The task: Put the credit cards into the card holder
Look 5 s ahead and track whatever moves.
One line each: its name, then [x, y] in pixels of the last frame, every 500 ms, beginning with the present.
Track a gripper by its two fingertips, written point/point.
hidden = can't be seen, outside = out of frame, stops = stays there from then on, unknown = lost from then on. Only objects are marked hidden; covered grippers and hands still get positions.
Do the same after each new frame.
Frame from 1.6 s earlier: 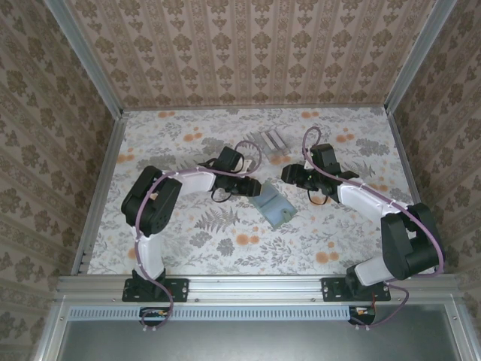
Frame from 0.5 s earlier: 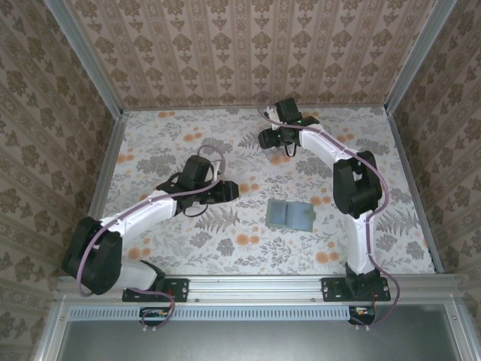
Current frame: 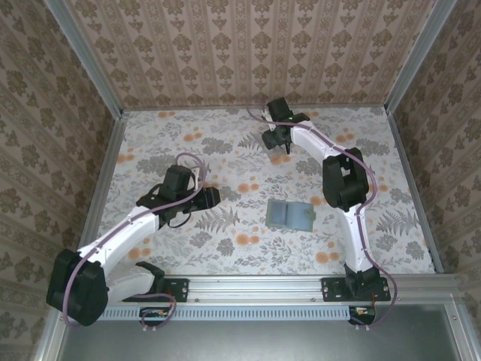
teal credit card: hidden hidden hidden hidden hidden hidden [293, 205] [293, 213] [292, 214] [289, 215] [282, 217]
clear plastic card tray: [272, 143] [272, 142] [272, 141] [274, 140] [280, 139] [285, 138] stops
robot's left gripper: [209, 198]/[218, 196] [202, 206]/[212, 204] [202, 206]/[212, 204] [202, 205]/[211, 203] [199, 202]/[209, 200] [221, 198]/[231, 197] [249, 207]/[257, 208] [255, 211]/[262, 212] [258, 212]/[264, 212] [260, 215]/[264, 215] [259, 215]/[259, 215]
robot's right gripper: [270, 141]/[283, 135] [273, 140]/[283, 132] [277, 139]/[283, 134] [280, 134]/[281, 133] [281, 128]/[282, 127] [292, 166]/[292, 166] [299, 208]/[299, 209] [300, 211]/[301, 211] [298, 211]/[298, 212] [296, 215]/[296, 215] [287, 217]/[287, 217]

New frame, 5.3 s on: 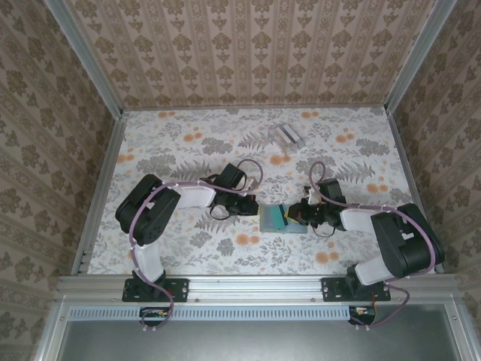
teal credit card: [279, 217] [272, 213] [271, 214] [271, 215] [268, 216] stops
robot's left gripper: [256, 213]/[256, 213] [256, 213]/[256, 213] [250, 213]/[250, 213] [250, 213]/[250, 213] [253, 214]/[253, 214] [251, 212]/[251, 212] [249, 212]/[249, 212] [247, 213]/[247, 213] [247, 213]/[247, 213] [246, 210]/[247, 210] [246, 207]/[246, 207]
robot's right gripper: [285, 215]/[286, 215] [279, 213]/[280, 214] [270, 210]/[274, 212] [274, 213]/[280, 215] [270, 214]/[275, 215] [270, 214]/[278, 215] [283, 214]/[297, 216] [283, 219]/[292, 219] [280, 217]/[285, 217] [270, 217]/[277, 217] [261, 212]/[270, 212]

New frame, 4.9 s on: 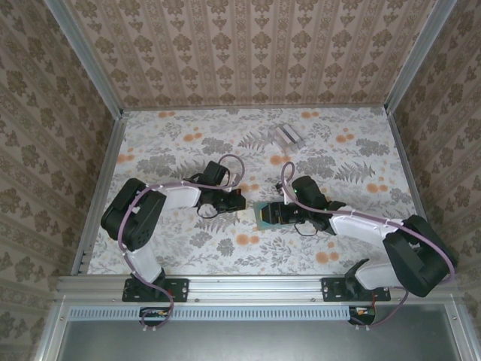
robot's left gripper: [245, 208]/[245, 208] [248, 207]/[248, 207] [249, 210]/[249, 210] [248, 211]/[248, 211] [242, 202]/[243, 202] [232, 200]/[239, 198] [205, 192]/[218, 189] [186, 197]/[205, 194] [185, 197]/[205, 194] [184, 201]/[204, 199] [183, 203]/[207, 200]
robot's right gripper: [260, 214]/[269, 214] [284, 201]/[297, 203] [285, 214]/[298, 217] [278, 211]/[289, 213] [257, 216]/[266, 217] [273, 157]/[290, 156] [279, 136]/[296, 131] [283, 137]/[298, 130] [291, 136]/[306, 127] [292, 134]/[303, 127] [294, 132]/[299, 129]

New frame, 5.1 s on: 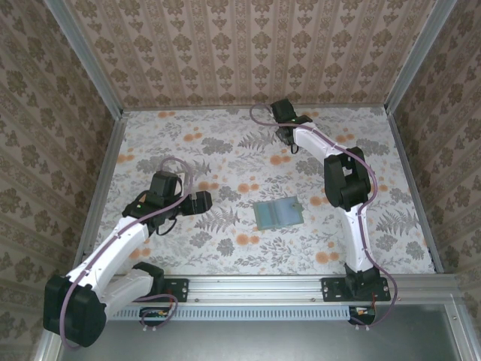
orange credit card: hidden hidden hidden [287, 201] [287, 205] [288, 208] [283, 211] [279, 213] stops
robot's left gripper: [183, 203]/[207, 200] [185, 204]/[209, 201] [196, 196]/[218, 194] [225, 211]/[243, 217] [230, 215]/[247, 223] [235, 214]/[253, 224] [226, 210]/[245, 219] [221, 207]/[241, 215] [221, 204]/[242, 212] [220, 202]/[242, 210] [222, 193]/[244, 202]
robot's right gripper: [295, 132]/[298, 130] [295, 129]/[295, 129] [297, 137]/[297, 137] [292, 200]/[293, 200] [287, 214]/[287, 214] [293, 209]/[293, 209] [287, 214]/[288, 214] [283, 214]/[284, 214] stops

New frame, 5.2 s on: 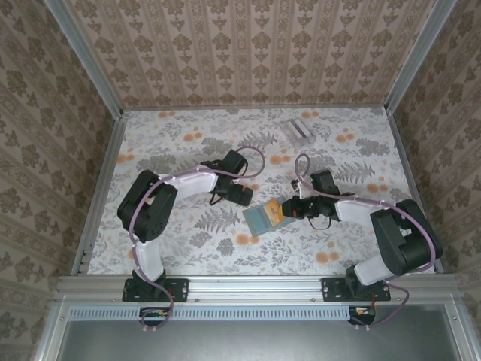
blue-green card holder: [269, 216] [269, 216] [269, 214] [265, 207] [263, 206] stops
teal credit card: [258, 220] [258, 220] [259, 218] [254, 207] [252, 205] [250, 206] [250, 206] [250, 206] [247, 203] [248, 204] hidden
orange credit card: [274, 212] [272, 211] [275, 210] [273, 207] [269, 204] [268, 205] [265, 208] [262, 203] [256, 199] [256, 200] [253, 202]
robot's left gripper: [221, 191]/[244, 199] [219, 202]/[241, 211] [240, 215]/[256, 234] [223, 201]/[242, 219] [219, 199]/[240, 210] [229, 208]/[238, 211] [233, 207]/[238, 208] stops
robot's right gripper: [279, 211]/[280, 211] [278, 211]/[278, 211] [279, 210]/[279, 210] [279, 208]/[279, 209] [275, 204]/[276, 204] [274, 204]/[274, 204] [272, 208]/[273, 208] [269, 203]/[269, 204] [261, 199]/[262, 199] [261, 200]/[263, 202] [257, 206]/[258, 206]

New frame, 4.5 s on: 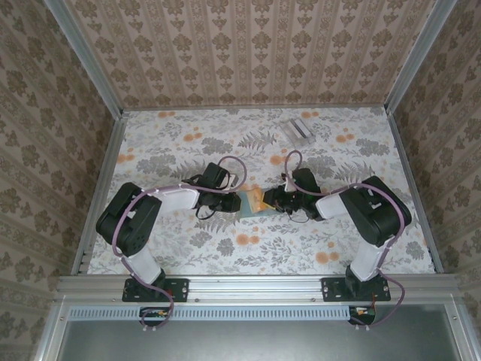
blue-green card holder: [259, 202] [261, 204] [262, 205] [262, 205] [262, 205] [262, 206] [263, 206] [264, 205] [263, 205] [253, 205] [245, 205]
orange credit card: [256, 200] [253, 202] [251, 204] [251, 205] [251, 205] [252, 205] [252, 205] [254, 204] [253, 203] [242, 204] [234, 204]
robot's left gripper: [235, 206]/[239, 207] [236, 206]/[239, 206] [236, 206]/[238, 206] [238, 207]/[240, 207] [238, 207]/[240, 207] [238, 209]/[239, 209] [235, 212]/[240, 211] [235, 213]/[241, 211] [235, 215]/[241, 213] [244, 205]/[248, 204] [223, 197]/[232, 195]
robot's right gripper: [261, 200]/[264, 202] [257, 206]/[258, 206] [253, 204]/[258, 206] [257, 207]/[261, 208] [254, 207]/[259, 208] [265, 203]/[275, 204] [274, 201]/[286, 200] [277, 200]/[287, 197] [288, 199]/[292, 198] [278, 200]/[279, 200] [272, 198]/[272, 198]

